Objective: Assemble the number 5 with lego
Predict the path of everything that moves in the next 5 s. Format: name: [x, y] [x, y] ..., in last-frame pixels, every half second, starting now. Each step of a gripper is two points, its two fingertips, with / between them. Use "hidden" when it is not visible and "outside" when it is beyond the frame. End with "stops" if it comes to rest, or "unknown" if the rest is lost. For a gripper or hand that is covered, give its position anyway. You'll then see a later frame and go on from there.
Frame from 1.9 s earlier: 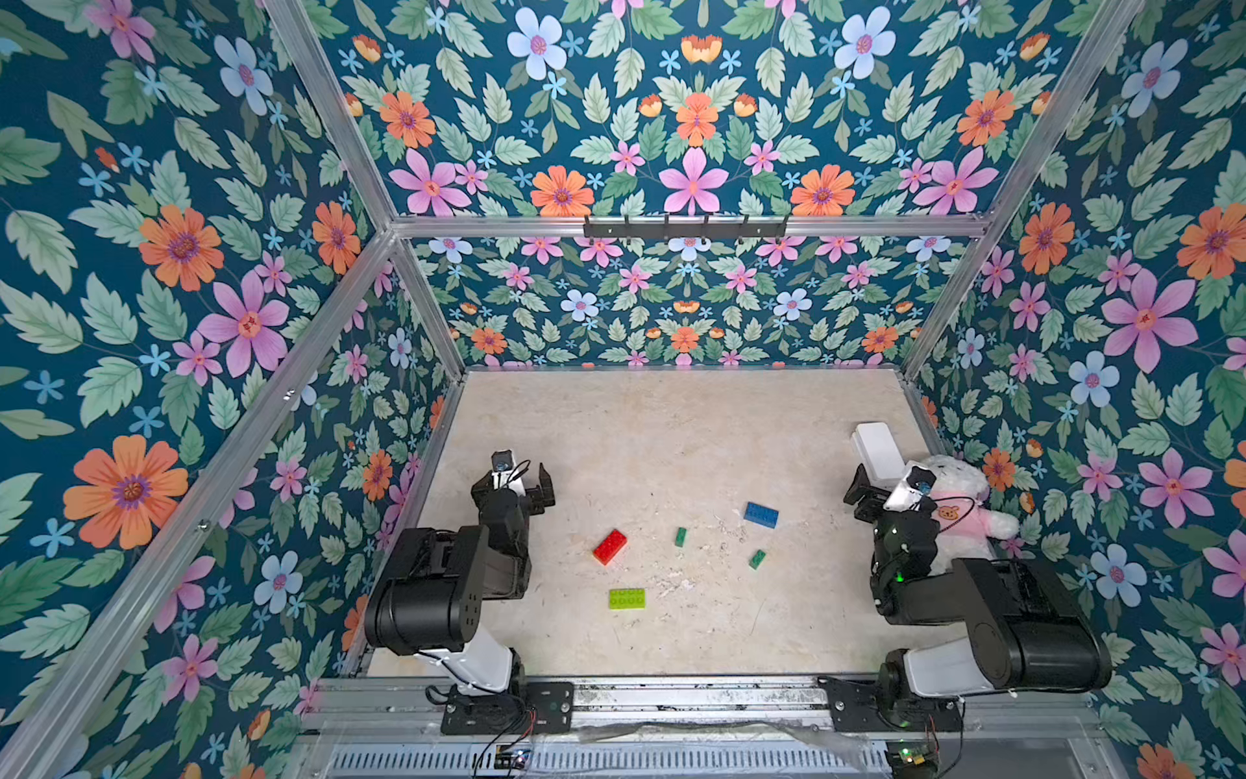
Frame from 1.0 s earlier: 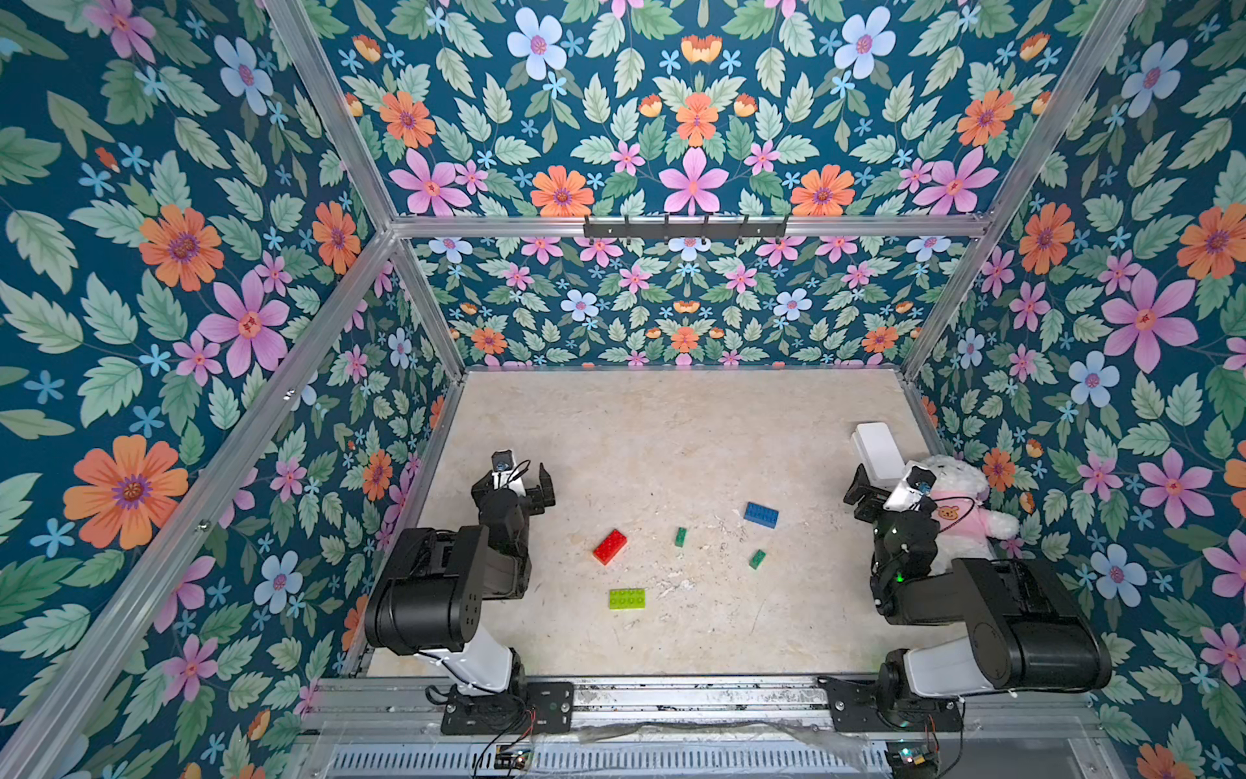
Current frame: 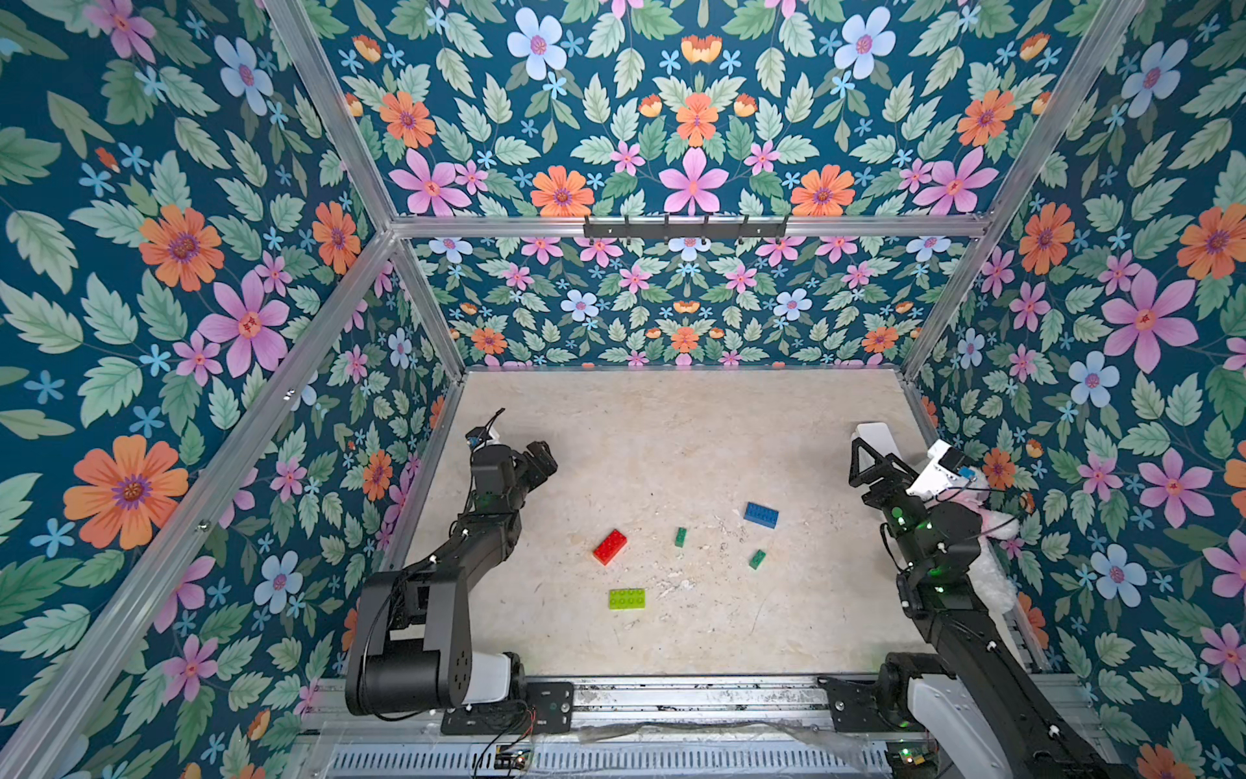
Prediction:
red lego brick: [609, 545] [609, 545] [609, 545] [609, 545] [609, 545] [609, 545] [617, 541] [637, 532] stops
left gripper: [533, 442]/[551, 456] [557, 486]/[570, 500] [580, 530]/[590, 543] [594, 549]/[600, 561] [595, 546]/[601, 561] [598, 541]/[605, 557] [605, 534]/[615, 551] [625, 524]/[631, 541] [635, 513]/[635, 535] [628, 520]/[626, 540] [621, 527]/[619, 546]
right gripper: [855, 440]/[894, 458] [788, 479]/[811, 481] [722, 518]/[728, 505] [676, 543]/[677, 524] [674, 545]/[675, 524] [676, 543]/[676, 522] [685, 541]/[685, 518] [685, 541]/[683, 516] [670, 537]/[666, 512] [660, 535]/[655, 511] [653, 533]/[648, 509]

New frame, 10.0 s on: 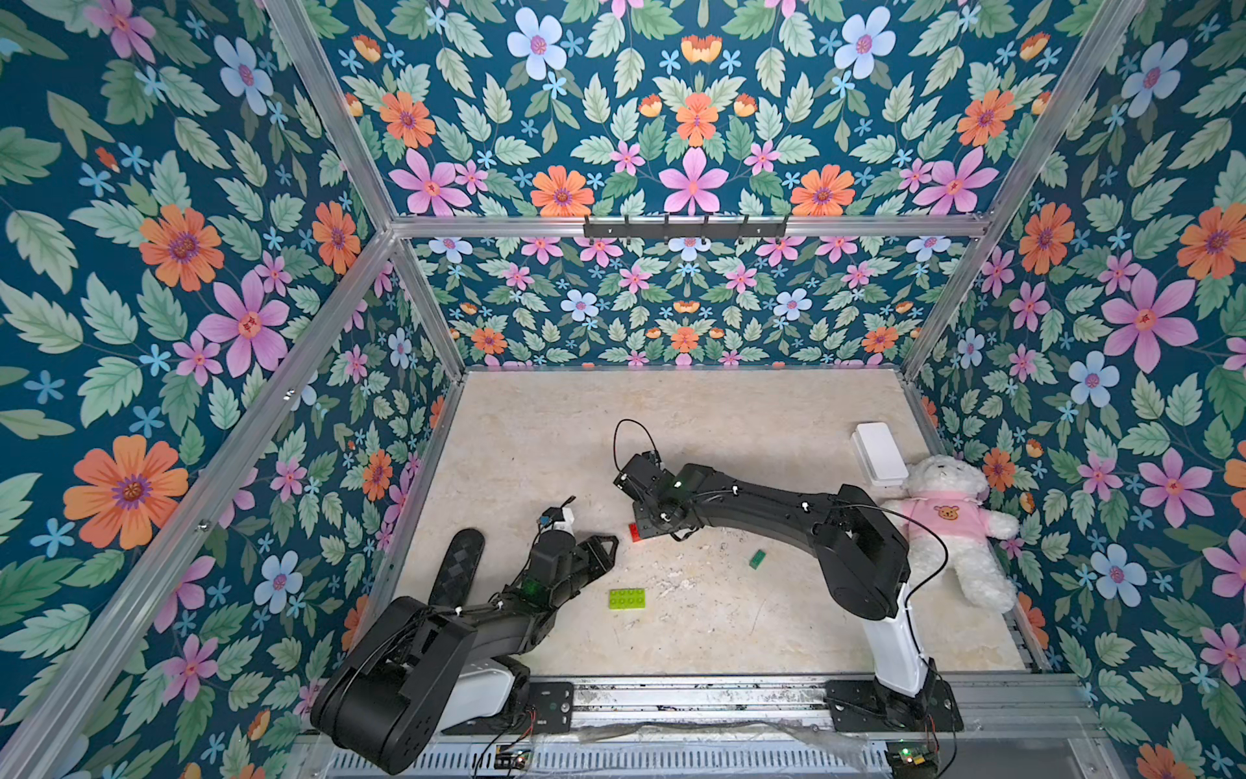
left gripper: [617, 538]/[615, 555] [620, 533]/[618, 552] [632, 524]/[631, 542] [646, 515]/[644, 534] [639, 509]/[635, 532] [616, 530]/[612, 550] [585, 548]/[584, 566] stops
right gripper: [644, 536]/[639, 512] [651, 534]/[647, 511] [687, 538]/[685, 515] [724, 541]/[724, 518] [730, 545]/[729, 520] [707, 562]/[695, 537] [667, 592]/[650, 571] [639, 612]/[633, 589] [630, 614]/[634, 590] [630, 612]/[636, 590] [639, 597]/[649, 578]

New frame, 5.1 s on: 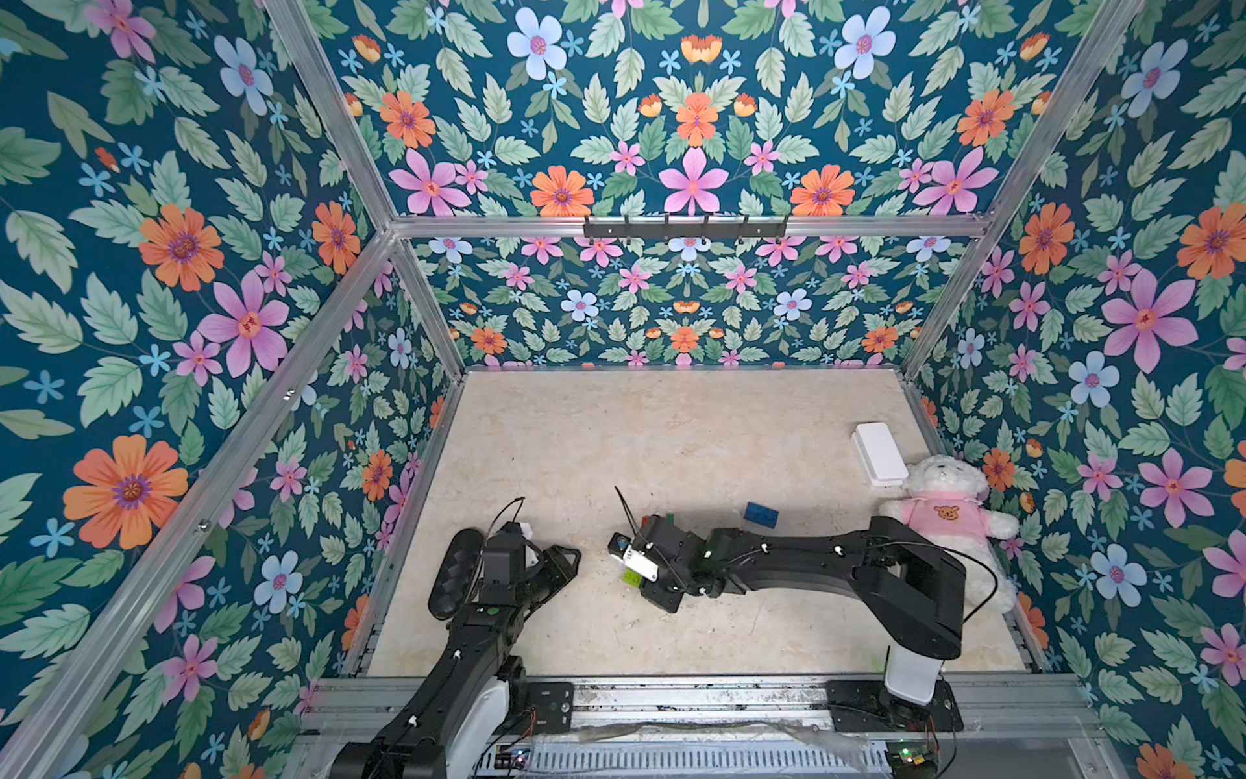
lime green lego brick: [639, 580] [667, 531] [686, 506] [689, 501] [678, 502] [672, 504] [668, 502] stops
left gripper: [580, 551]/[576, 569] [606, 551]/[601, 570] [641, 541]/[637, 557] [650, 525]/[651, 543] [650, 520]/[651, 538] [642, 534]/[641, 551] stops
right gripper: [641, 594]/[652, 575] [668, 546]/[682, 529] [682, 519]/[698, 504] [684, 514]/[701, 499] [674, 516]/[690, 500] [668, 514]/[683, 501] [664, 512]/[679, 499] stops

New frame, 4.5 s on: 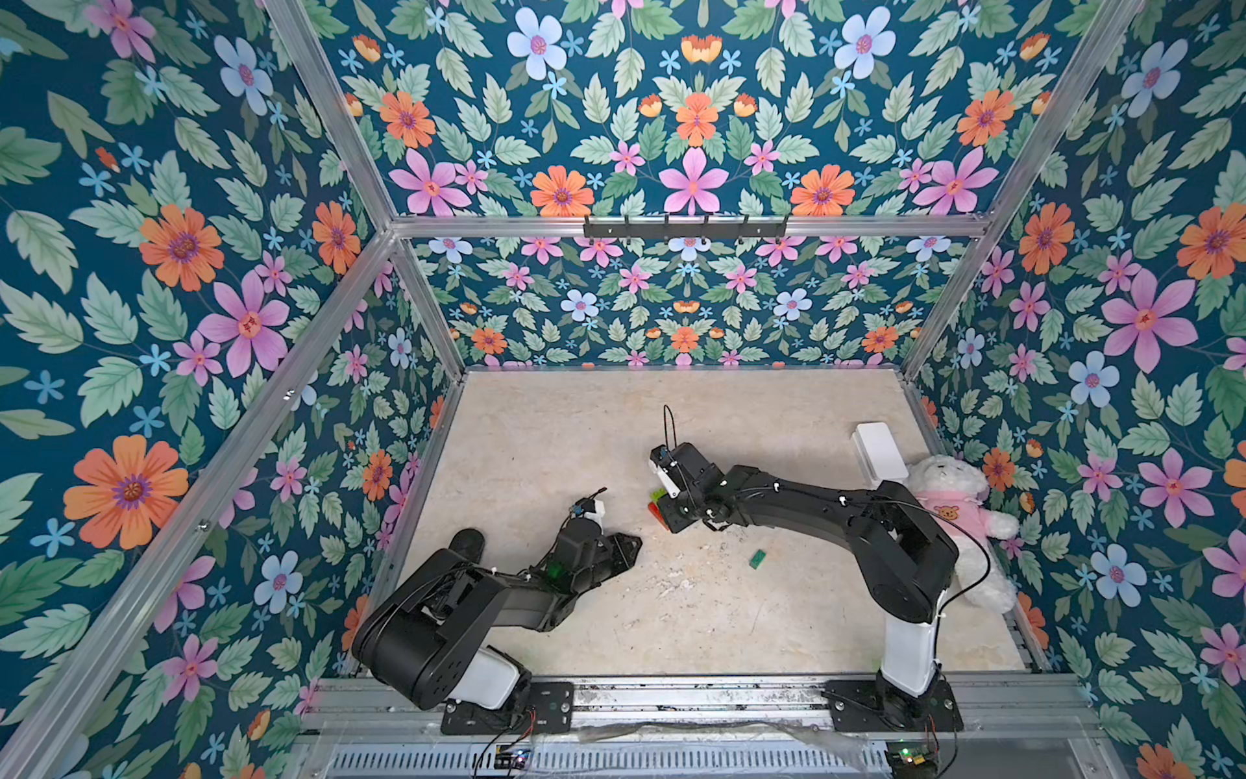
right gripper: [660, 512]/[676, 499] [657, 511]/[672, 498] [653, 510]/[669, 497] [652, 510]/[668, 497] [657, 512]/[672, 499] [666, 516]/[679, 501] [711, 530]/[707, 501] [756, 564]/[754, 537] [744, 569]/[748, 545] stops

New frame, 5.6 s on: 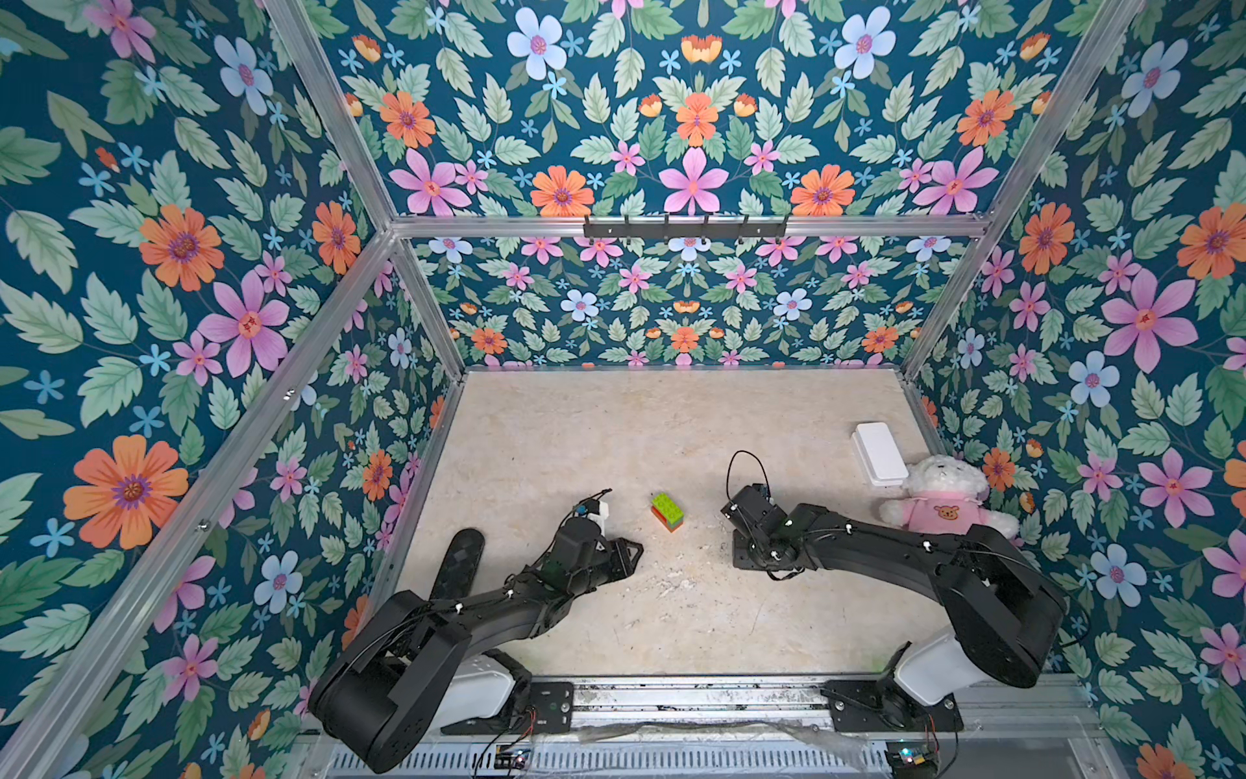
left gripper: [642, 545]/[635, 565] [646, 546]/[638, 568] [641, 547]/[634, 569] [635, 548]/[629, 570] [631, 543]/[625, 566] [630, 527]/[628, 552] [641, 502]/[646, 521] stops
right gripper: [734, 567]/[738, 543] [725, 555]/[725, 531] [700, 532]/[697, 508] [680, 532]/[675, 508] [667, 545]/[661, 520] [662, 548]/[654, 524] [689, 545]/[681, 520] [693, 528]/[686, 503] [682, 516]/[674, 491] [671, 510]/[663, 486] [668, 510]/[658, 487]

